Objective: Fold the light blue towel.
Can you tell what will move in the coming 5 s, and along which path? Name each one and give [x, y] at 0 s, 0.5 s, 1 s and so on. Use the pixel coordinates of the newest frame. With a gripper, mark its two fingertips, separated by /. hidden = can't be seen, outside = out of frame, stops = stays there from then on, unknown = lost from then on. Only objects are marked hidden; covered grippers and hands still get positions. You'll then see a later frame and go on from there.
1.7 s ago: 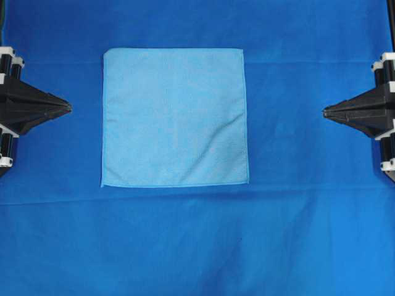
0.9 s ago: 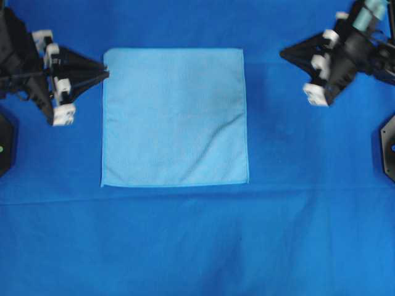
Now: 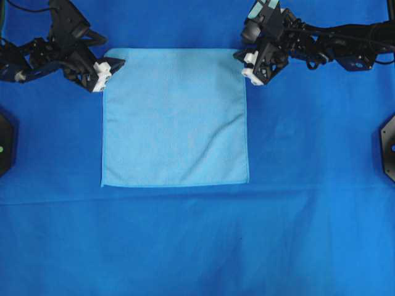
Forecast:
light blue towel: [175, 117] [176, 117] [176, 118] [177, 118] [175, 140] [175, 146] [175, 148] [175, 150] [175, 150] [176, 148] [176, 146]
robot's left gripper: [106, 39]/[126, 64] [119, 56]/[121, 58] [119, 46]/[120, 48] [118, 71]/[119, 73] [114, 139]/[114, 141] [113, 169]/[113, 172] [116, 158]/[113, 185] [115, 143]/[113, 175] [114, 110]/[118, 140] [110, 105]/[115, 128] [113, 123]/[113, 126]
robot's right gripper: [232, 59]/[245, 34] [236, 52]/[241, 43] [237, 45]/[242, 35] [236, 66]/[241, 55] [240, 126]/[242, 115] [242, 160]/[243, 149] [237, 175]/[241, 147] [235, 168]/[239, 133] [235, 127]/[245, 96] [234, 126]/[244, 98] [236, 121]/[239, 111]

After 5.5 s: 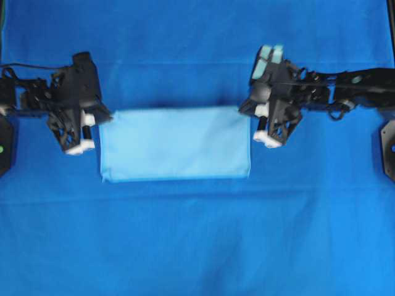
light blue towel: [175, 144] [178, 115] [190, 117] [215, 100] [229, 89] [270, 96] [265, 103] [243, 110] [231, 112] [226, 113] [219, 117]
robot's left gripper: [111, 116]/[111, 119] [102, 107]/[102, 110] [114, 125]/[114, 129] [183, 148]/[183, 153] [234, 152]/[233, 156] [284, 157]/[284, 161] [275, 165]/[275, 170] [217, 171]/[217, 174] [212, 173]/[212, 183] [217, 155]/[216, 194] [188, 121]/[187, 164]
robot's right gripper: [237, 114]/[241, 103] [253, 111]/[256, 98] [253, 85]/[257, 74] [240, 28]/[246, 17] [226, 11]/outside [267, 15]/[274, 4] [266, 30]/[272, 19] [214, 39]/[218, 28] [210, 44]/[214, 33] [209, 46]/[219, 13] [236, 66]/[245, 30]

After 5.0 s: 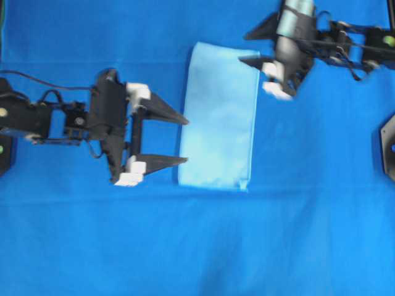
light blue towel: [219, 117] [219, 117] [219, 117] [219, 117] [219, 117] [219, 115] [218, 110] [218, 107] [217, 117] [216, 136] [215, 142]
robot's left gripper: [187, 120]/[185, 162] [140, 92]/[142, 133] [139, 92]/[141, 133] [180, 56]/[189, 93] [197, 34]/[210, 63] [196, 42]/[203, 56] [199, 49]/[200, 52] [202, 37]/[204, 39] [203, 57]/[203, 61] [191, 129]/[191, 133] [187, 163]/[187, 167]
robot's right gripper: [237, 68]/[246, 31] [281, 119]/[286, 80] [277, 123]/[281, 86] [258, 79]/[270, 47] [251, 65]/[265, 38] [244, 57]/[252, 40] [245, 54]/[250, 44] [250, 43]/[255, 33] [246, 62]/[250, 50] [248, 129]/[249, 116] [243, 158]/[244, 147]

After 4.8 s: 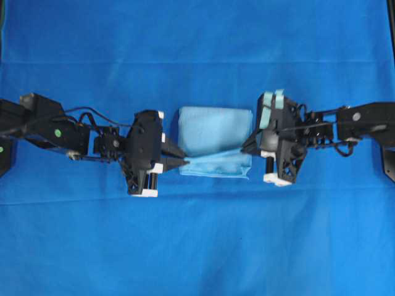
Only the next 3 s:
robot's left gripper: [188, 159]/[188, 163] [188, 161]/[187, 165] [187, 147]/[184, 174] [152, 137]/[149, 167] [93, 127]/[88, 159] [72, 123]/[68, 154] [72, 123]/[68, 153]
robot's right gripper: [245, 154]/[246, 142] [242, 159]/[244, 147] [244, 174]/[246, 141] [273, 167]/[273, 130] [320, 155]/[319, 118] [323, 151]/[323, 116] [323, 150]/[323, 116]

